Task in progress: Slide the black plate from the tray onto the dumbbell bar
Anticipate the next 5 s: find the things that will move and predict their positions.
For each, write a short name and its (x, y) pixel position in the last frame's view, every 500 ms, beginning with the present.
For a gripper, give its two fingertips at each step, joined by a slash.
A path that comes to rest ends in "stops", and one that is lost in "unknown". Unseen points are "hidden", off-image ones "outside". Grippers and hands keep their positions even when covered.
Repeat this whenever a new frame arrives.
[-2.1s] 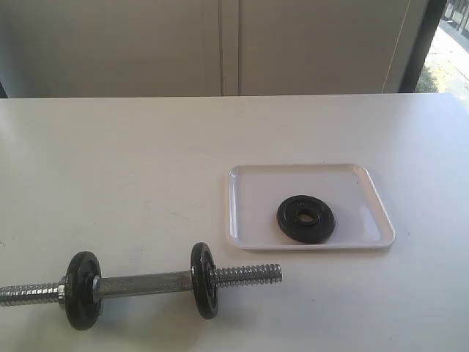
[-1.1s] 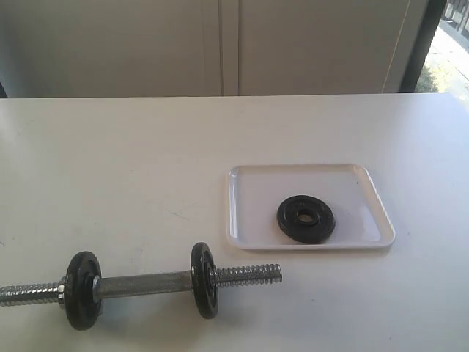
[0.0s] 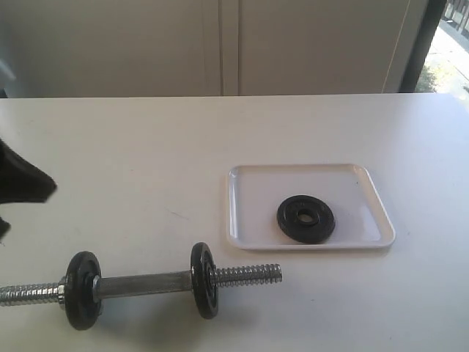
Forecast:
robot's left gripper: (43, 187)/(45, 189) (137, 255)/(138, 260) (145, 249)/(153, 311) (150, 260)/(156, 319) (151, 258)/(156, 317) (149, 270)/(151, 319) (149, 273)/(151, 316) (150, 280)/(151, 308) (151, 280)/(152, 306) (149, 279)/(150, 305) (143, 270)/(143, 298)

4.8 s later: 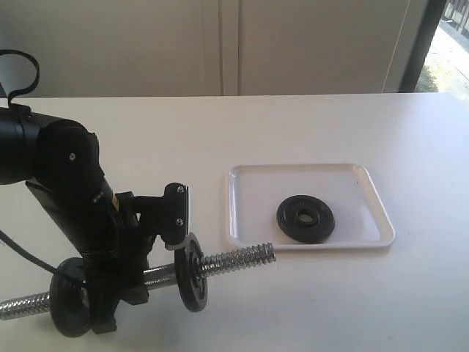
black weight plate: (306, 219) (306, 219) (306, 219) (306, 219) (306, 219) (306, 219) (306, 219) (306, 219) (308, 219) (312, 220) (320, 204)
robot's right gripper: outside outside outside outside (347, 174)/(347, 174) (303, 195)/(343, 169) (279, 193)/(333, 172) (278, 221)/(332, 204) (279, 235)/(332, 216) (285, 241)/(334, 226) (296, 209)/(349, 189)

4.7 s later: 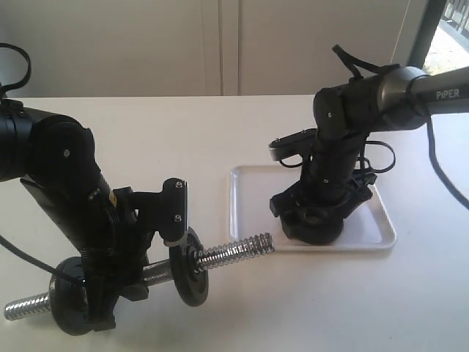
black weight plate: (314, 221) (325, 193) (336, 164) (331, 150) (333, 166) (313, 198) (297, 221) (292, 238) (280, 241) (270, 243) (266, 245)
robot's right gripper: (290, 237)/(340, 220) (297, 188)/(351, 169) (304, 175)/(361, 158) (306, 143)/(344, 161) (313, 149)/(341, 184) (286, 194)/(315, 222) (274, 213)/(302, 233) (268, 229)/(295, 252) (257, 229)/(283, 253) (246, 234)/(274, 257) (245, 234)/(273, 258)

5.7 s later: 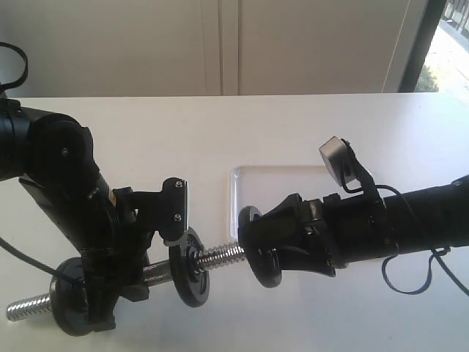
black weight plate: (260, 247) (253, 248) (246, 249) (240, 250) (240, 250) (240, 250) (240, 250) (233, 253) (220, 260) stops
robot's right gripper: (235, 239)/(264, 260) (227, 239)/(257, 259) (223, 240)/(254, 259) (213, 245)/(248, 262) (213, 245)/(248, 262) (213, 244)/(248, 261) (213, 244)/(248, 261) (204, 247)/(242, 263) (187, 258)/(231, 272) stops

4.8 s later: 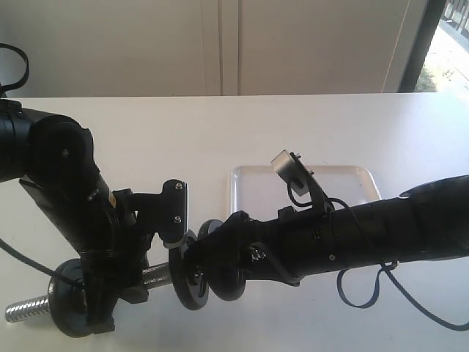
black weight plate: (221, 260) (221, 260) (210, 267) (204, 273) (205, 276) (206, 279) (205, 285) (209, 288) (217, 286) (221, 281) (222, 268)
dumbbell with threaded bar: (135, 282) (135, 282) (133, 283) (132, 285) (131, 285) (131, 286) (131, 290) (133, 294) (136, 295) (139, 296) (142, 289)
robot's left gripper: (142, 271)/(142, 298) (142, 271)/(142, 298) (143, 272)/(143, 299) (143, 272)/(143, 299) (142, 272)/(143, 299) (142, 272)/(143, 299) (140, 280)/(140, 308) (143, 285)/(144, 312) (147, 287)/(148, 314) (148, 288)/(152, 314) (153, 279)/(160, 303)
robot's right gripper: (185, 258)/(232, 273) (187, 256)/(233, 271) (199, 235)/(240, 257) (202, 243)/(244, 261) (215, 251)/(256, 265) (228, 281)/(273, 282) (227, 278)/(271, 279) (225, 267)/(264, 264) (252, 251)/(252, 251) (251, 258)/(251, 258) (253, 258)/(253, 258)

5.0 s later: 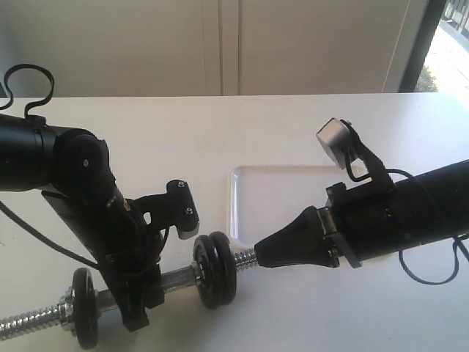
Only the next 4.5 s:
black weight plate: (222, 268) (223, 266) (224, 261) (224, 257) (222, 263) (223, 263) (224, 261) (223, 259) (221, 243) (221, 221)
dumbbell with threaded bar: (142, 289) (144, 286) (144, 281) (145, 281) (143, 289) (144, 289) (145, 287) (142, 288) (140, 282) (145, 268)
robot's left gripper: (153, 279)/(160, 303) (155, 275)/(163, 299) (155, 270)/(163, 293) (156, 266)/(166, 288) (151, 276)/(160, 299) (151, 281)/(160, 303) (157, 277)/(173, 308) (161, 282)/(172, 302) (155, 273)/(166, 294) (169, 239)/(186, 254)
robot's right gripper: (253, 258)/(253, 258) (262, 260)/(262, 260) (263, 261)/(263, 261) (263, 261)/(263, 261) (264, 257)/(264, 257) (296, 172)/(296, 172) (305, 167)/(305, 167) (305, 168)/(305, 168) (307, 168)/(307, 168) (310, 169)/(310, 169)

